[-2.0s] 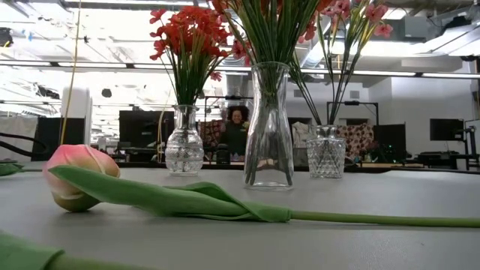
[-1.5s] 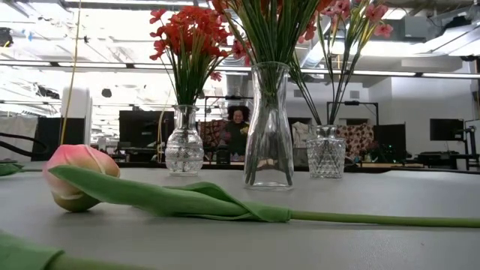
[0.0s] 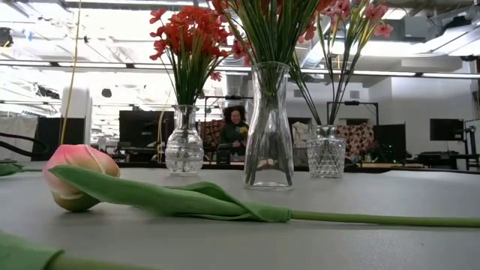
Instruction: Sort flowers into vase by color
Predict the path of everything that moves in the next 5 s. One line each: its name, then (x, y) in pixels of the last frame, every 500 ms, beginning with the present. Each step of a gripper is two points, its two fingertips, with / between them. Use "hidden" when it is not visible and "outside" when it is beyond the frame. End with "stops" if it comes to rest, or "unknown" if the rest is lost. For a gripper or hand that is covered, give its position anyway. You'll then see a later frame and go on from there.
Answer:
pink blossom sprig: (343, 56) (343, 56) (343, 56) (343, 56) (343, 56) (343, 56) (343, 57) (331, 63) (322, 72) (321, 75) (320, 78)
robot's right gripper: outside outside outside outside outside outside outside outside (311, 15)/(312, 15) (306, 24)/(308, 24) (306, 24)/(308, 25)

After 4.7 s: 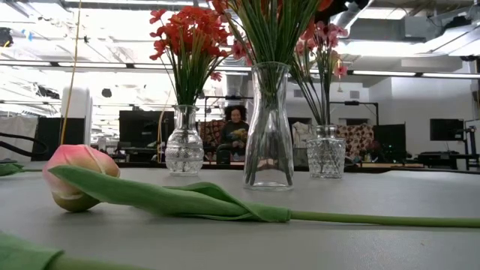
tulip with green leaves: (13, 169) (13, 169) (13, 169) (13, 169) (13, 169) (13, 169) (13, 169) (13, 169) (13, 169) (13, 169) (15, 153)
robot's left gripper: outside outside outside outside outside (95, 55)/(99, 56) (52, 148)/(56, 152) (47, 167)/(54, 170) (47, 175)/(51, 178) (50, 177)/(50, 177) (64, 166)/(64, 166)
robot's right gripper: (306, 25)/(307, 25) (306, 24)/(309, 25) (309, 41)/(319, 45) (329, 26)/(338, 32) (367, 8)/(370, 21) (419, 30)/(404, 47) (437, 2)/(413, 29) outside/(412, 19) (421, 1)/(396, 29) (414, 7)/(390, 29) (418, 25)/(396, 43)

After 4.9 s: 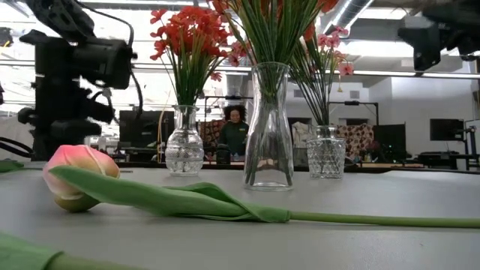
tulip with green leaves: (15, 166) (15, 103) hidden hidden (56, 224) (131, 222) stops
tulip with green leaves: (39, 256) (39, 256) (39, 256) (31, 261) (11, 265) stops
robot's left gripper: (57, 173)/(57, 173) (81, 110)/(81, 110) (35, 9)/(35, 9) outside outside outside outside (135, 29)/(134, 28) (133, 47)/(133, 47) (117, 38)/(116, 38) (118, 57)/(118, 57)
robot's right gripper: (422, 14)/(398, 34) (416, 35)/(394, 53) (416, 35)/(394, 53) (416, 35)/(394, 53) (416, 40)/(394, 57) (415, 41)/(394, 58) (406, 48)/(389, 63) (398, 52)/(383, 65) (397, 62)/(382, 74) (393, 58)/(379, 70) (389, 57)/(377, 68)

